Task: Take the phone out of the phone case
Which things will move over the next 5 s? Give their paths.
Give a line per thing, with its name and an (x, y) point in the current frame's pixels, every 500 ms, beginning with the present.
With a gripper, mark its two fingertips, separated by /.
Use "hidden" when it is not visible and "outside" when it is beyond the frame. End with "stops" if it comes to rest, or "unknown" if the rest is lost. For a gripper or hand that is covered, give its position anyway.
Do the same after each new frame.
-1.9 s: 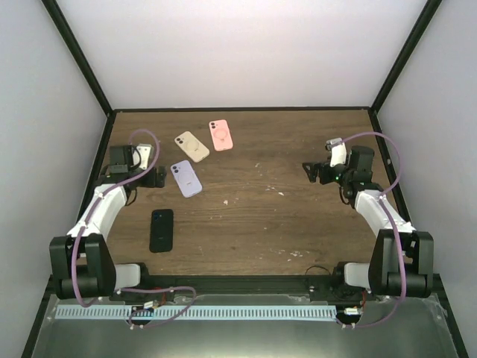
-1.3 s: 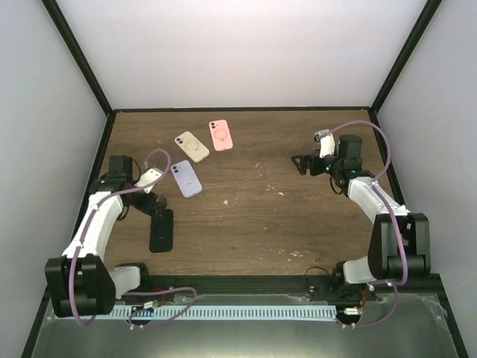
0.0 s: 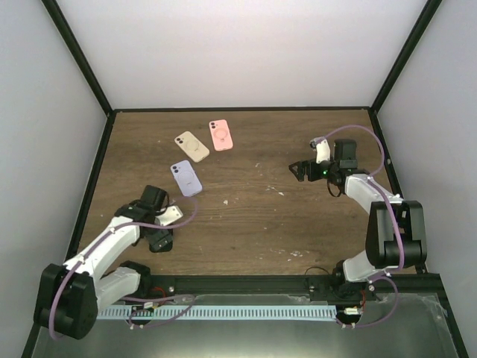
blue phone with black screen: (162, 230) (159, 230) (158, 230) (158, 230) (152, 227) (147, 223) (148, 222) (159, 216) (183, 203) (204, 206) (213, 219)
black phone case: (162, 230) (159, 230) (158, 230) (158, 230) (152, 227) (147, 223) (148, 222) (159, 216) (183, 203) (204, 206) (213, 219)
robot's left gripper: (149, 216)/(164, 239) (147, 210)/(164, 231) (154, 214)/(168, 238) (160, 216)/(174, 239) (140, 214)/(157, 235) (134, 214)/(154, 229) (145, 211)/(160, 223) (156, 205)/(170, 217) (191, 188)/(200, 205) (207, 196)/(210, 213) (219, 208)/(217, 229)
robot's right gripper: (290, 167)/(311, 162) (290, 167)/(310, 162) (289, 168)/(310, 163) (289, 168)/(310, 163) (289, 168)/(310, 163) (289, 169)/(309, 164) (287, 170)/(306, 165) (280, 166)/(296, 156) (261, 170)/(264, 141) (258, 184)/(251, 155) (245, 209)/(233, 188)

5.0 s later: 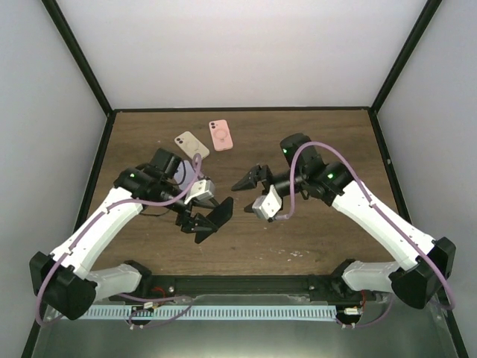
blue phone with black screen: (214, 220) (218, 226) (218, 223) (218, 209) (219, 200) (218, 207) (216, 205) (206, 169) (202, 150) (205, 154) (206, 157)
black phone case: (214, 220) (218, 226) (218, 223) (218, 209) (219, 200) (218, 207) (216, 205) (206, 169) (202, 150) (205, 154) (206, 157)
robot's left gripper: (220, 209)/(217, 229) (225, 214)/(221, 235) (224, 212)/(220, 233) (199, 185)/(204, 213) (204, 193)/(207, 215) (213, 199)/(214, 209) (215, 204)/(215, 206) (204, 169)/(205, 170) (197, 145)/(198, 145) (201, 155)/(201, 156) (202, 155)/(202, 156)
robot's right gripper: (245, 209)/(232, 190) (239, 212)/(230, 203) (234, 211)/(232, 209) (235, 205)/(234, 202) (237, 195)/(237, 192) (236, 199)/(235, 196) (233, 196)/(233, 192) (234, 165)/(234, 147) (223, 162)/(222, 149) (219, 173)/(217, 162) (212, 174)/(211, 169)

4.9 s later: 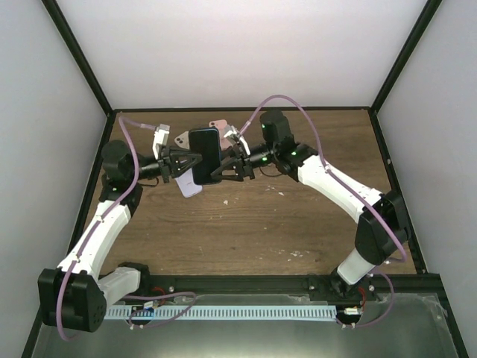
blue phone with black screen: (206, 155) (208, 163) (211, 171) (212, 178) (213, 183) (214, 186) (210, 181) (204, 171) (202, 168) stops
black phone case: (206, 155) (208, 163) (211, 171) (212, 178) (213, 183) (214, 186) (210, 181) (204, 171) (202, 168) stops
robot's left gripper: (202, 156)/(202, 157) (201, 150)/(202, 157) (205, 159)/(206, 164) (210, 164)/(211, 168) (212, 171)/(212, 174) (213, 174)/(213, 177) (212, 174)/(212, 175) (198, 158)/(198, 158) (196, 155)/(196, 156) stops
robot's right gripper: (213, 176)/(211, 168) (214, 178)/(214, 176) (218, 186)/(218, 184) (219, 192)/(218, 191) (221, 196)/(220, 195) (221, 199)/(221, 197) (222, 201)/(221, 196) (223, 189)/(224, 170) (225, 186)/(226, 172) (227, 183)/(228, 171) (227, 181)/(228, 170)

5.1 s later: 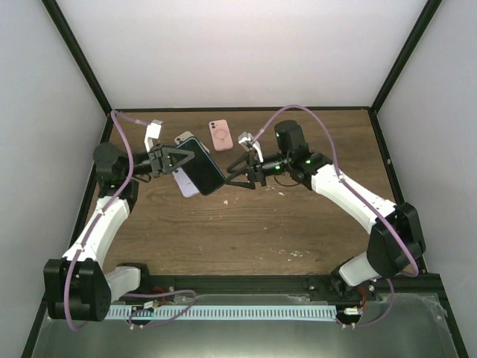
blue phone with black screen: (201, 166) (201, 164) (203, 163) (205, 171) (205, 172) (205, 171) (205, 168) (205, 167) (208, 167) (217, 175) (220, 176)
black phone case: (201, 166) (201, 164) (203, 163) (205, 171) (205, 172) (205, 171) (205, 168) (205, 167) (208, 167) (217, 175) (220, 176)
robot's left gripper: (195, 154)/(195, 155) (195, 152)/(195, 153) (197, 152)/(197, 152) (200, 161)/(200, 162) (199, 158)/(198, 159) (199, 158)/(198, 159) (199, 156)/(198, 157) (199, 155)/(199, 156) (203, 156)/(203, 156) (213, 163)/(213, 164) (220, 167)/(220, 168)
robot's right gripper: (227, 180)/(228, 170) (228, 178)/(228, 168) (230, 175)/(229, 166) (234, 170)/(237, 162) (231, 190)/(228, 180) (229, 190)/(227, 184) (231, 186)/(228, 181) (232, 183)/(230, 178) (227, 178)/(227, 175) (222, 181)/(222, 178) (225, 186)/(225, 184)

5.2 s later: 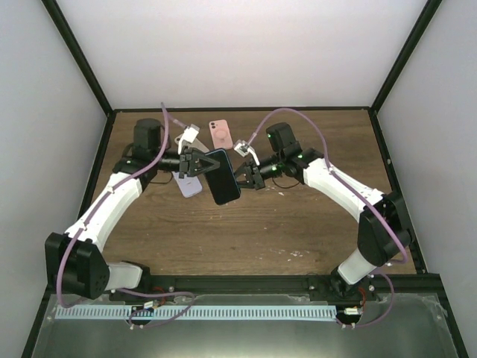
blue phone with black screen: (221, 177) (220, 158) (224, 138) (232, 139) (230, 142) (229, 144) (230, 146) (230, 148) (222, 146) (210, 144) (213, 150)
black phone case: (221, 177) (220, 158) (224, 138) (232, 139) (230, 142) (230, 144) (232, 147) (234, 150) (242, 151) (253, 151) (279, 143)
robot's left gripper: (220, 164)/(220, 165) (207, 140)/(213, 145) (201, 130)/(218, 145) (216, 137)/(230, 158) (221, 140)/(233, 160) (223, 143)/(232, 159) (223, 144)/(229, 157) (222, 149)/(223, 150) (215, 144)/(215, 145) (199, 142)/(200, 143) (204, 153)/(204, 154)
robot's right gripper: (225, 185)/(225, 185) (224, 165)/(224, 164) (229, 148)/(229, 148) (232, 148)/(233, 149) (229, 152)/(230, 153) (228, 154)/(229, 155) (227, 155)/(228, 156) (227, 158)/(228, 159) (232, 163)/(233, 164) (253, 161)/(254, 161) (282, 151)/(283, 152)

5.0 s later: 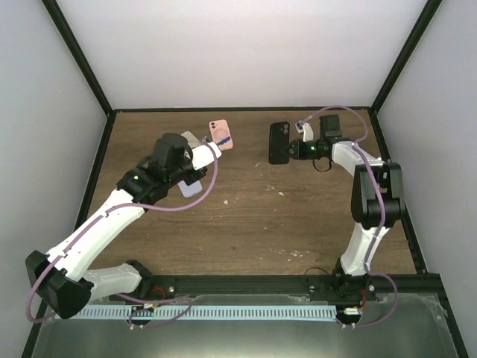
blue phone with black screen: (212, 150) (214, 153) (214, 153) (214, 153) (218, 152) (224, 151) (234, 149) (240, 150) (241, 150) (242, 147) (245, 144)
black phone case: (279, 143) (287, 139) (288, 142) stops
robot's left gripper: (203, 153)/(204, 154) (205, 156)/(206, 157) (205, 156)/(206, 157) (206, 156)/(206, 157) (205, 155)/(205, 156) (215, 150)/(215, 151) (227, 153)/(228, 153) (236, 154)/(237, 154) (237, 154)/(237, 155) (228, 145)/(241, 165) (206, 140)/(227, 164)
robot's right gripper: (281, 152)/(282, 152) (290, 146)/(291, 147) (291, 149)/(295, 149) (292, 146)/(301, 147) (291, 123)/(308, 127) (273, 118)/(285, 134) (252, 128)/(260, 147) (240, 140)/(244, 151) (241, 144)/(242, 147) (243, 145)/(243, 146) (250, 146)/(250, 147)

